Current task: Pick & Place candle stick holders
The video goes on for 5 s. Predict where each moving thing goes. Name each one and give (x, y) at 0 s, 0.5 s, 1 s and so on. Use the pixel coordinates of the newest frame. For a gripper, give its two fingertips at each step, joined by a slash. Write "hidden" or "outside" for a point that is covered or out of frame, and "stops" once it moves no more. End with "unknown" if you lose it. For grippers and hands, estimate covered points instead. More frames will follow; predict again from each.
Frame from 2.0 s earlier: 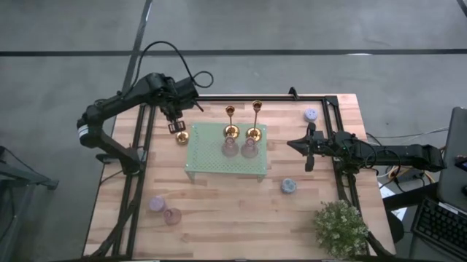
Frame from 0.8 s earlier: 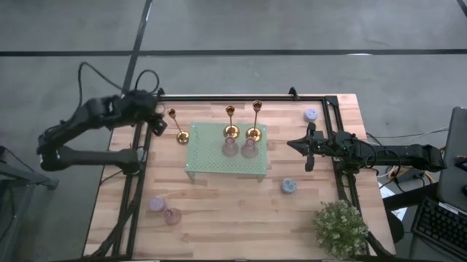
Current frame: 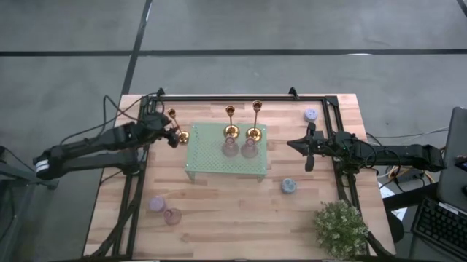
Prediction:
tall gold candlestick holder: (178, 128) (178, 127) (177, 116) (178, 103) (190, 111) (203, 119) (206, 121) stops
robot's left gripper: (172, 120)/(179, 125) (173, 115)/(178, 119) (173, 105)/(174, 105) (171, 91)/(172, 91) (191, 97)/(192, 98) (203, 106)/(204, 107) (208, 111)/(208, 112) (207, 110)/(208, 111) (207, 111)/(208, 112) (206, 109)/(207, 112) (198, 111)/(202, 118)

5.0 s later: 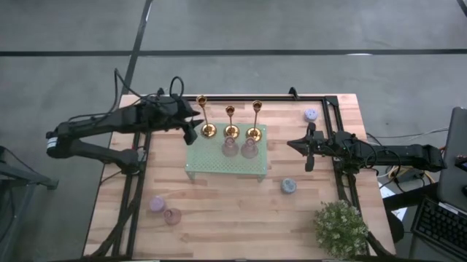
pink glass candlestick holder: (172, 216) (172, 216) (172, 216) (172, 216) (172, 216) (172, 216) (173, 215) (178, 211) hidden (204, 151) hidden
robot's left gripper: (198, 111)/(202, 118) (188, 138)/(190, 145) (175, 191)/(174, 199) (170, 215)/(171, 223) (171, 217)/(172, 225) (173, 219)/(173, 221) (176, 211)/(176, 213) (180, 199)/(180, 201) (192, 174)/(192, 176) (199, 144)/(199, 145) (204, 141)/(204, 143)

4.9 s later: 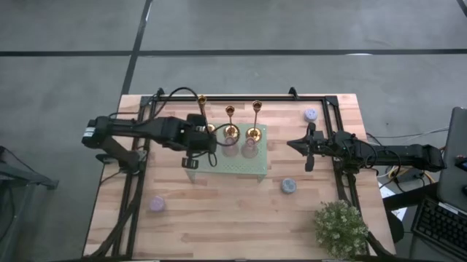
robot's left gripper: (203, 140)/(203, 142) (206, 141)/(206, 143) (207, 143)/(207, 144) (208, 142)/(207, 144) (208, 142)/(208, 144) (208, 142)/(207, 144) (207, 143)/(207, 145) (207, 140)/(207, 146) (202, 140)/(202, 146) (203, 137)/(203, 143) (194, 136)/(196, 141)

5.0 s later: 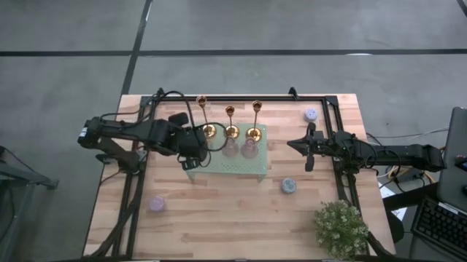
robot's left gripper: (194, 136)/(196, 141) (193, 138)/(195, 144) (200, 139)/(202, 145) (200, 141)/(201, 146) (192, 158)/(193, 164) (183, 182)/(184, 188) (186, 191)/(187, 195) (185, 194)/(185, 194) (184, 191)/(184, 192) (185, 189)/(185, 190) (181, 180)/(181, 180)

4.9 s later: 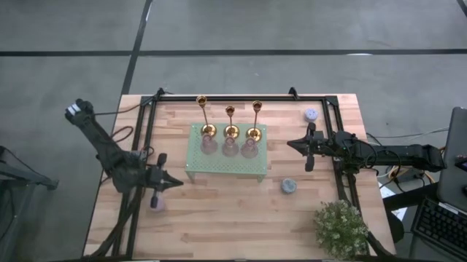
robot's left gripper: (181, 183)/(181, 183) (176, 175)/(176, 175) (174, 172)/(174, 172) stops
robot's right gripper: (287, 143)/(287, 143) (287, 143)/(287, 143) (287, 143)/(287, 143) (286, 144)/(286, 144) (286, 144)/(286, 144) (287, 141)/(287, 141) (291, 146)/(291, 146) (282, 161)/(282, 161) (295, 170)/(295, 170) (292, 179)/(294, 174) (292, 186)/(295, 172)

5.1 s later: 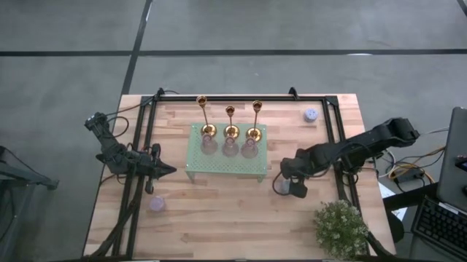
robot's right gripper: (291, 187)/(294, 171) (290, 192)/(292, 175) (289, 196)/(290, 179) (288, 196)/(288, 183) (286, 196)/(287, 183) (285, 198)/(286, 185) (287, 200)/(288, 187) (279, 201)/(280, 184) (275, 200)/(277, 182) (275, 198)/(277, 182) (275, 200)/(276, 187)

